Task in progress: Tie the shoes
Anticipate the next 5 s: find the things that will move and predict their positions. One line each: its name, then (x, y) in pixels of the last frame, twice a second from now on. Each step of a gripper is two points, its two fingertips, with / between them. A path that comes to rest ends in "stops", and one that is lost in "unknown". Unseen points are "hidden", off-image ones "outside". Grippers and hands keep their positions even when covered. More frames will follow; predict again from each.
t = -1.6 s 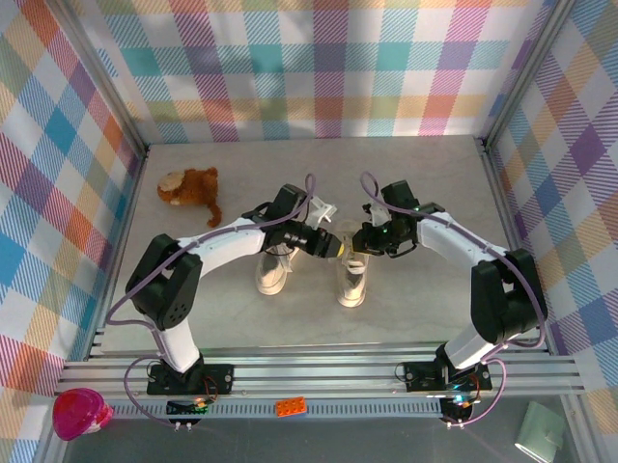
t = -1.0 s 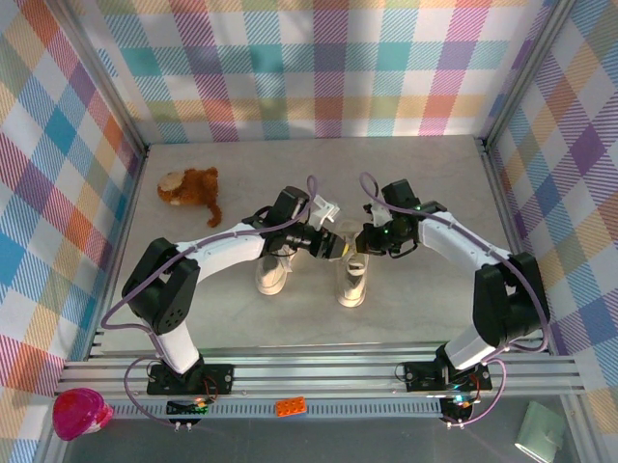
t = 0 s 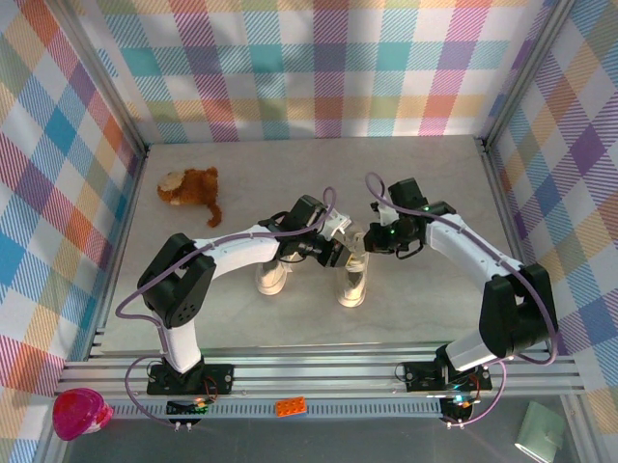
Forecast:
robot's left gripper: (345, 255)/(350, 259) (342, 252)/(352, 259) (330, 232)/(342, 237) (333, 241)/(343, 245) (325, 254)/(333, 256) (329, 252)/(336, 254) (332, 255)/(340, 256) (333, 254)/(341, 254) (333, 259)/(342, 258) (337, 258)/(338, 258) (330, 254)/(331, 255)
robot's right gripper: (366, 247)/(367, 247) (373, 244)/(375, 245) (365, 240)/(380, 242) (349, 269)/(367, 267) (350, 268)/(365, 267) (346, 257)/(360, 256) (346, 257)/(355, 256) (350, 255)/(354, 255) (353, 255)/(354, 255) stops

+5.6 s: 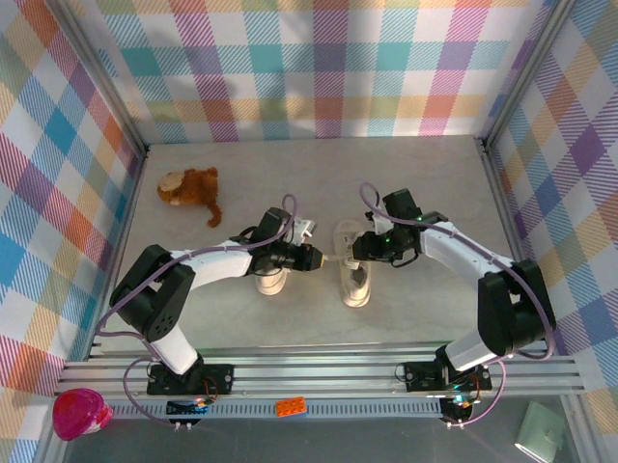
robot's left gripper: (320, 261)/(324, 261) (326, 245)/(334, 247) (330, 233)/(337, 234) (328, 231)/(335, 233) (333, 231)/(342, 232) (346, 243)/(353, 244) (347, 243)/(354, 244) (352, 248)/(353, 248) (347, 255)/(347, 255) (337, 253)/(337, 253) (333, 252)/(333, 252)
robot's right gripper: (355, 255)/(366, 256) (360, 252)/(376, 252) (345, 264)/(362, 264) (351, 264)/(355, 264) (356, 266)/(357, 266) (356, 266)/(357, 266) (360, 263)/(360, 263) (361, 265)/(361, 265) (378, 255)/(378, 255) (379, 257)/(379, 257) (382, 251)/(382, 251)

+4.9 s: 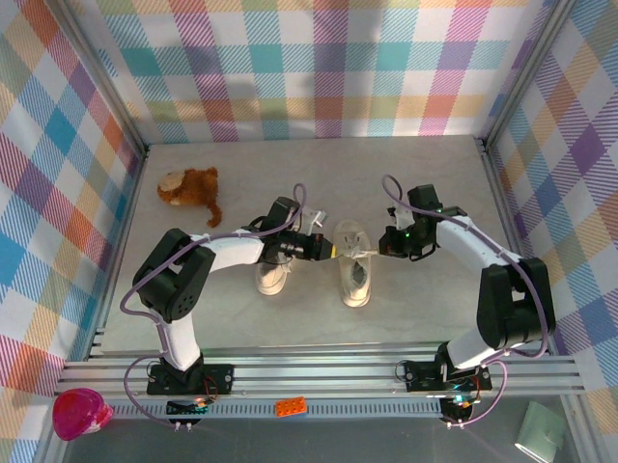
robot's left gripper: (335, 252)/(335, 252) (330, 255)/(331, 256) (324, 250)/(330, 251) (334, 240)/(341, 240) (341, 240)/(347, 237) (342, 244)/(348, 241) (343, 243)/(349, 240) (345, 244)/(349, 242) (342, 244)/(342, 244) (330, 249)/(330, 249) (323, 253)/(327, 251)
robot's right gripper: (381, 251)/(381, 251) (380, 253)/(381, 253) (378, 246)/(388, 248) (356, 242)/(368, 243) (353, 243)/(359, 244) (352, 246)/(357, 247) (351, 248)/(355, 249) (351, 248)/(354, 249) (352, 250)/(355, 251) (354, 252)/(357, 253) (352, 251)/(364, 253)

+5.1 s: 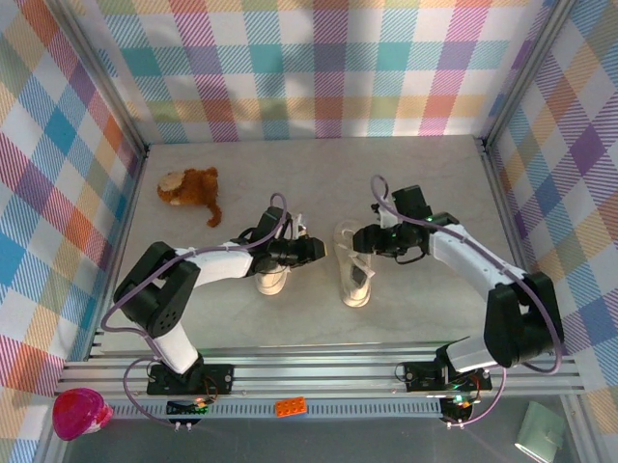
robot's left gripper: (321, 254)/(326, 252) (328, 235)/(336, 235) (347, 250)/(357, 253) (353, 253)/(354, 253) (353, 251)/(353, 251) (356, 246)/(356, 246) (355, 247)/(356, 246) (342, 238)/(351, 236) (341, 229)/(351, 229) (350, 234)/(360, 234) (358, 236)/(367, 237)
robot's right gripper: (354, 246)/(367, 248) (362, 256)/(371, 258) (361, 261)/(368, 263) (362, 256)/(371, 259) (363, 263)/(372, 266) (363, 255)/(372, 259) (365, 256)/(366, 256) (368, 249)/(368, 249) (368, 255)/(368, 255) (364, 259)/(365, 259) (363, 260)/(363, 260)

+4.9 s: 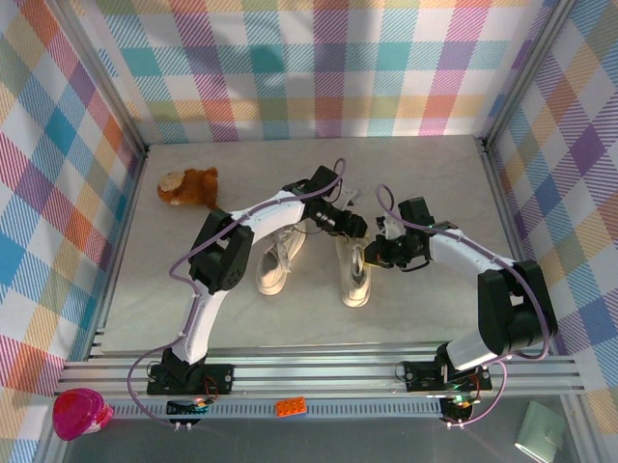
robot's left gripper: (356, 236)/(367, 237) (351, 238)/(351, 238) (339, 233)/(339, 233) (339, 230)/(339, 230) (339, 231)/(339, 231) (336, 233)/(337, 233) (323, 249)/(324, 249) (316, 257)/(316, 257) (309, 264)/(311, 264) (327, 242)/(338, 243) (332, 243)/(344, 241)
robot's right gripper: (363, 260)/(363, 260) (369, 251)/(369, 251) (369, 243)/(375, 244) (374, 248)/(386, 251) (359, 253)/(370, 256) (370, 259)/(370, 259) (374, 261)/(375, 262) (377, 261)/(377, 261) (380, 260)/(380, 260) (373, 257)/(374, 257) (372, 259)/(372, 259)

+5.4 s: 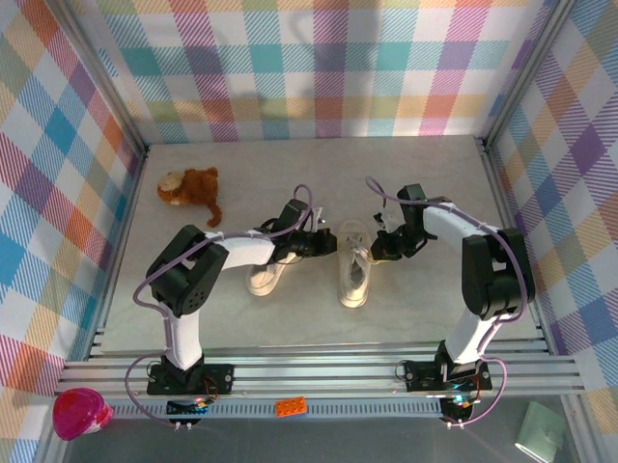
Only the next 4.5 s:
robot's left gripper: (338, 246)/(338, 246) (323, 256)/(324, 256) (319, 268)/(319, 268) (316, 264)/(324, 265) (332, 230)/(341, 231) (338, 228)/(347, 228) (347, 230)/(356, 230) (354, 238)/(362, 237) (348, 234)/(349, 234) (345, 228)/(347, 228)
robot's right gripper: (372, 259)/(373, 259) (375, 259)/(375, 259) (377, 266)/(377, 266) (375, 249)/(389, 249) (358, 253)/(368, 254) (355, 257)/(361, 258) (358, 261)/(358, 261) (356, 262)/(357, 262) (361, 266)/(361, 266) (363, 266)/(370, 263)

